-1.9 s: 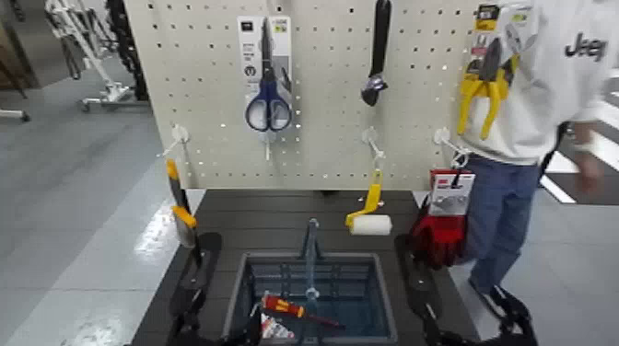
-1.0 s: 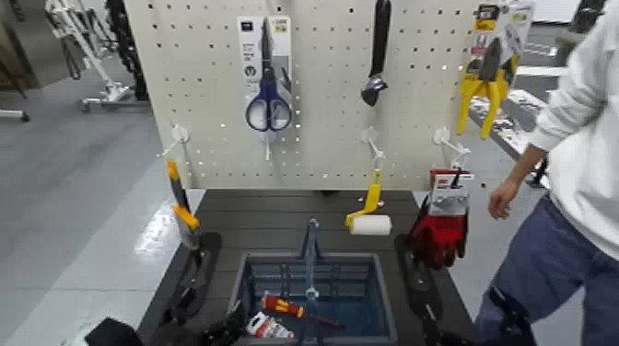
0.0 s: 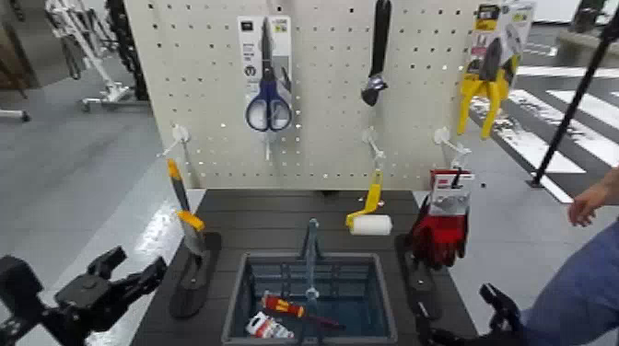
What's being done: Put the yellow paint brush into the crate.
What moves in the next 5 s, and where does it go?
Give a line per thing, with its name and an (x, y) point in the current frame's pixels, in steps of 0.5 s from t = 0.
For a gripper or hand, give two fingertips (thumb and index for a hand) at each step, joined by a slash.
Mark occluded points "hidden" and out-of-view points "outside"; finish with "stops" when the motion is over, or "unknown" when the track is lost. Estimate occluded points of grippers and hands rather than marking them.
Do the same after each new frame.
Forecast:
yellow paint brush: (187, 210) (180, 207) (185, 209) (181, 208) (185, 211) (184, 210) (182, 209) (180, 209) (179, 209) (174, 200) (177, 191)
left gripper: (122, 251)/(161, 262) (115, 228)/(149, 241) (115, 213)/(144, 226) (128, 197)/(152, 212) (150, 189)/(169, 206) (168, 185)/(183, 199) (187, 181)/(196, 192) (185, 180)/(195, 188) (184, 180)/(194, 185) (181, 171)/(192, 176) (186, 161)/(196, 166)
right gripper: (420, 303)/(484, 286) (415, 302)/(479, 283) (409, 298)/(471, 280) (401, 296)/(463, 277) (396, 294)/(456, 274) (393, 292)/(453, 273) (391, 291)/(450, 272) (391, 291)/(450, 272) (392, 291)/(451, 272) (396, 293)/(456, 275) (399, 295)/(459, 276)

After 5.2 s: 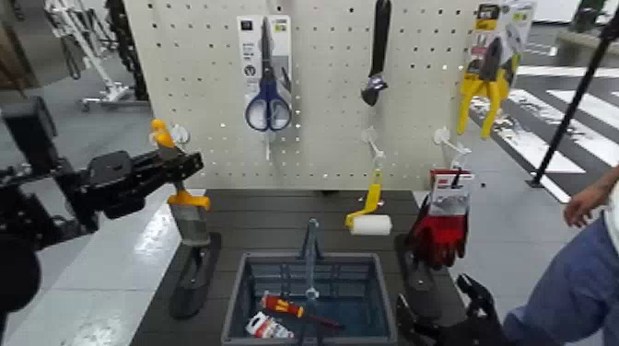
yellow paint brush: (183, 187) (211, 187) (241, 206) (254, 235) (260, 265) (270, 281) (278, 303) (284, 323) stops
left gripper: (192, 156)/(202, 160) (221, 157)/(231, 163) (248, 175)/(258, 181) (260, 203)/(271, 209) (266, 233)/(276, 239) (274, 248)/(284, 255) (271, 249)/(283, 265) (264, 248)/(279, 273) (247, 248)/(272, 275) (231, 248)/(264, 277) (209, 261)/(257, 285)
human hand on the left: (578, 219)/(568, 226) (578, 219)/(567, 225) (578, 220)/(568, 227) (578, 219)/(567, 226) (577, 220)/(566, 226) (577, 220)/(566, 227) (578, 221)/(567, 228) (578, 223)/(567, 230) (574, 227)/(563, 235) (569, 231)/(560, 240) (562, 234)/(553, 243)

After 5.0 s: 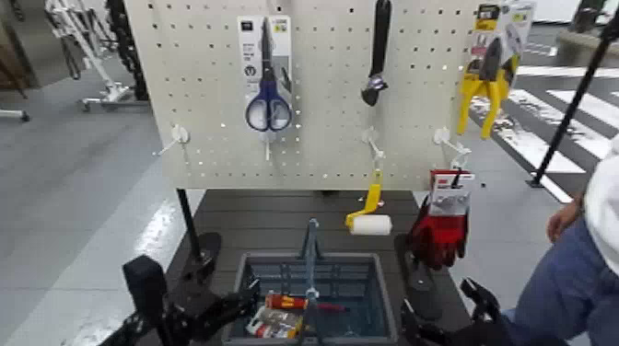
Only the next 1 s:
left gripper: (209, 261)/(257, 285) (195, 283)/(254, 302) (192, 290)/(252, 306)
right gripper: (405, 301)/(465, 281) (423, 304)/(484, 289) (427, 307)/(490, 291)
human hand on the left: (562, 234)/(553, 243) (551, 231)/(543, 238) (535, 224)/(527, 232)

